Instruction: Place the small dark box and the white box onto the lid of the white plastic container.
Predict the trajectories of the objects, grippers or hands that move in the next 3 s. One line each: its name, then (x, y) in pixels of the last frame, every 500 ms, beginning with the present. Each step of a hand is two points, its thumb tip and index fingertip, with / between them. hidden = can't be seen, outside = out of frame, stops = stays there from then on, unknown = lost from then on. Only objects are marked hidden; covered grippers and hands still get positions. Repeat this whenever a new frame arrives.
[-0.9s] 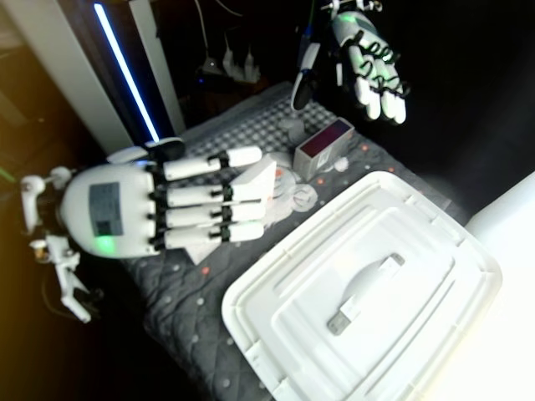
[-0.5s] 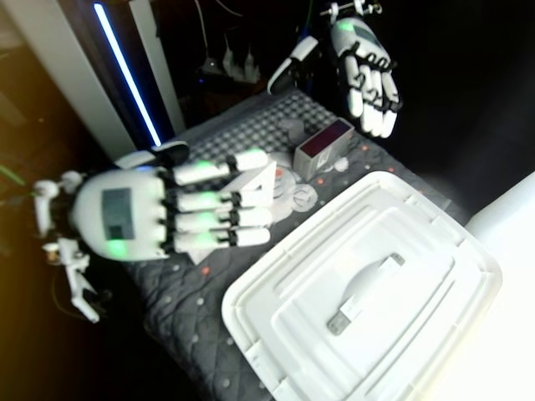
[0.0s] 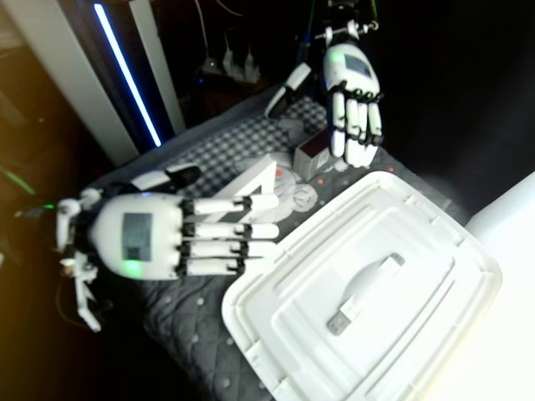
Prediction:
small dark box with grey sides: (324, 149) (323, 148) (323, 148) (333, 149) (382, 160) (400, 231) (365, 260)
flat white box: (232, 208) (230, 205) (229, 202) (237, 201) (282, 206) (311, 275) (290, 290)
left robot hand: (198, 172)/(277, 200) (199, 184)/(266, 206) (200, 195)/(255, 211) (208, 205)/(255, 217) (247, 209)/(302, 231) (289, 236)/(409, 254) (263, 206)/(373, 215)
right robot hand: (269, 116)/(338, 155) (283, 122)/(333, 159) (298, 127)/(328, 164) (317, 133)/(336, 169) (358, 135)/(395, 176) (360, 183)/(485, 223) (319, 155)/(442, 200)

